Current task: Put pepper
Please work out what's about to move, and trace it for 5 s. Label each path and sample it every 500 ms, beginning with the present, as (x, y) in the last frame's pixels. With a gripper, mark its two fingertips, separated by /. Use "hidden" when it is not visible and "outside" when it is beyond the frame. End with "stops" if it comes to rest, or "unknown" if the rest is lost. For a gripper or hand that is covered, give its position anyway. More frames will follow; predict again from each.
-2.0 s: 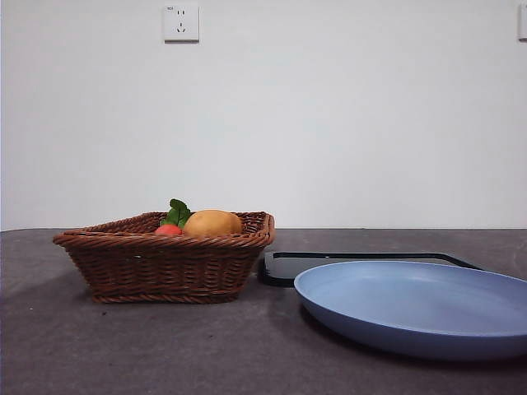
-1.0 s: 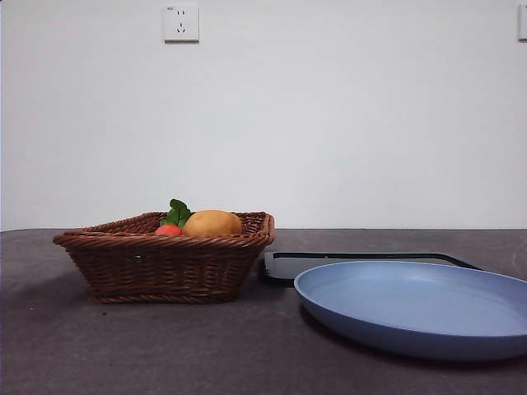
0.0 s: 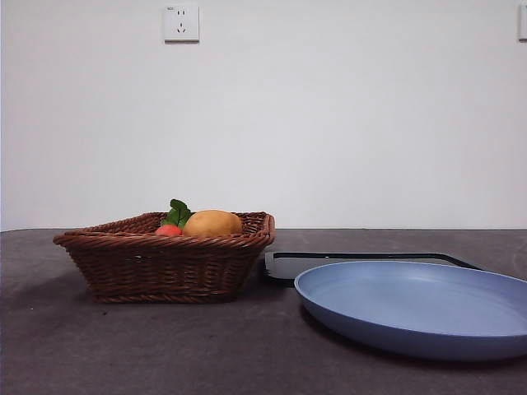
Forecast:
blue plate: (428, 310) (428, 310) (428, 310) (425, 303) (433, 174) (441, 103) (445, 98) (445, 96) (437, 122) (384, 181) (312, 206)
green pepper: hidden hidden hidden hidden hidden hidden hidden hidden (185, 209) (223, 133) (279, 126)
left gripper: outside outside outside outside (147, 148)/(182, 132) (155, 204)/(187, 197) (160, 253)/(190, 254) (155, 263)/(182, 269) (160, 220)/(183, 226) (198, 139)/(224, 145) (252, 134)/(278, 140)
right gripper: outside (497, 202)/(504, 199) (482, 279)/(490, 278) (501, 279)/(509, 281) outside outside outside outside outside (477, 172)/(487, 179) (407, 202)/(418, 205)

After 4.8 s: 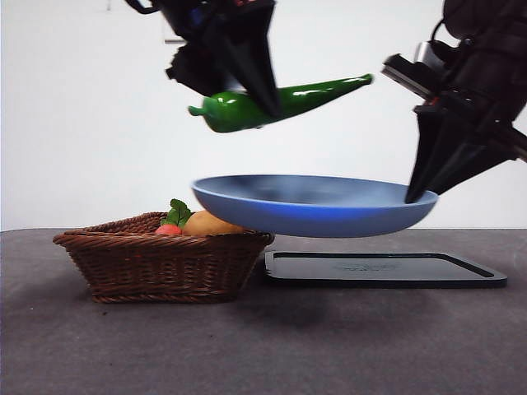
blue plate: (315, 206) (308, 207) (301, 212) (305, 200) (358, 179) (371, 241) (372, 254) stops
green pepper: (277, 104) (282, 164) (286, 198) (282, 184) (347, 169) (365, 234) (366, 246) stops
left gripper: (249, 111)/(278, 117) (258, 173)/(280, 179) (262, 198)/(287, 206) (257, 152)/(284, 142) outside outside outside outside outside outside outside
right gripper: (408, 202)/(420, 206) (403, 201)/(416, 205) (397, 200)/(410, 203) (402, 194)/(414, 198) (438, 175)/(447, 180) (442, 241)/(451, 244) (439, 220)/(461, 228) (438, 200)/(467, 211) outside outside outside

